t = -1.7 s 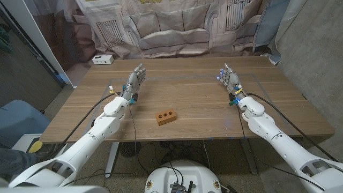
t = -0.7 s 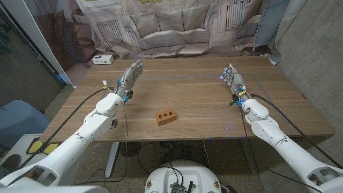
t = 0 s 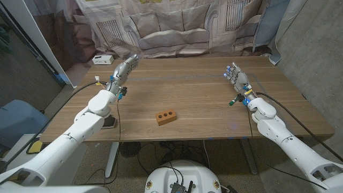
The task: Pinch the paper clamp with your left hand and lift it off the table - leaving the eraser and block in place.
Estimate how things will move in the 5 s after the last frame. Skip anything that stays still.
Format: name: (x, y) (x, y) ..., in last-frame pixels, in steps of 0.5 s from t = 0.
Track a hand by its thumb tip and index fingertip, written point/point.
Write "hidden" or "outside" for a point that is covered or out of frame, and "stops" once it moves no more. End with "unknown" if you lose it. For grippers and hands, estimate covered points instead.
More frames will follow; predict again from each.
left robot hand: (138, 55)/(139, 57) (133, 57)/(132, 57) (128, 60)/(126, 56) (124, 62)/(120, 56) (121, 68)/(116, 59) (117, 73)/(112, 62) (114, 77)/(109, 67) (110, 81)/(106, 70) (107, 86)/(103, 74) (104, 91)/(101, 77) (102, 96)/(99, 80)
right robot hand: (233, 63)/(228, 67) (233, 62)/(228, 66) (233, 62)/(228, 66) (233, 61)/(228, 65) (231, 62)/(226, 66) (228, 63)/(223, 67) (226, 63)/(222, 68) (224, 64)/(220, 68) (222, 65)/(219, 68) (220, 65)/(217, 69) (217, 65)/(215, 68)

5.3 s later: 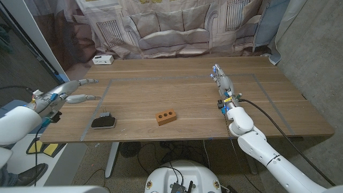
left robot hand: (101, 98)/(99, 81) (99, 102)/(100, 83) (95, 106)/(101, 85) (93, 110)/(100, 88) (92, 113)/(100, 92) (91, 116)/(101, 95) (90, 117)/(100, 98) (93, 116)/(103, 99) (96, 116)/(106, 100) (98, 118)/(108, 100) (99, 119)/(110, 102)
right robot hand: (216, 64)/(213, 68) (215, 63)/(212, 66) (215, 63)/(213, 66) (215, 63)/(213, 66) (217, 63)/(214, 66) (218, 63)/(215, 67) (220, 64)/(217, 68) (222, 66)/(219, 69) stops

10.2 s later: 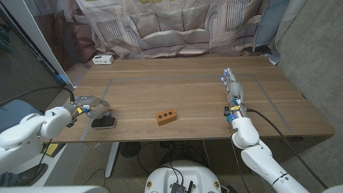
gray-blue binder clip: (105, 114) (105, 114) (105, 115) (106, 112) (105, 107) (105, 101) (107, 97) (112, 95) (116, 94) (119, 94) (121, 93)
left robot hand: (102, 117)/(110, 106) (102, 116)/(109, 107) (103, 116)/(108, 108) (103, 113)/(107, 106) (102, 107)/(107, 99) (102, 102)/(107, 93) (104, 97)/(109, 90) (109, 97)/(113, 90) (114, 96)/(116, 91) (116, 95)/(119, 90) (118, 93)/(120, 88)

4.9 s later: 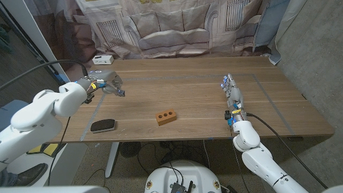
left robot hand: (118, 93)/(120, 88) (119, 92)/(121, 88) (119, 92)/(122, 87) (119, 92)/(122, 87) (119, 92)/(121, 88) (118, 93)/(121, 88) (119, 93)/(121, 88) (120, 94)/(122, 90) (120, 96)/(122, 91) (120, 98)/(122, 94) (120, 100)/(122, 95)

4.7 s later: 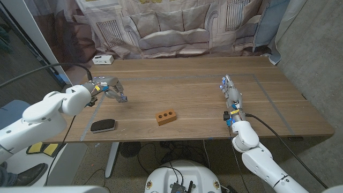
gray-blue binder clip: (123, 98) (122, 100) (122, 101) (123, 103) (125, 103) (126, 104) (126, 104) (128, 105) stops
left robot hand: (120, 99)/(122, 95) (120, 100)/(122, 96) (120, 101)/(123, 97) (121, 102)/(124, 97) (122, 103)/(126, 98) (123, 104)/(127, 97) (124, 104)/(128, 96) (127, 104)/(129, 96) (129, 105)/(130, 96) (132, 102)/(130, 93) (134, 93)/(130, 85)

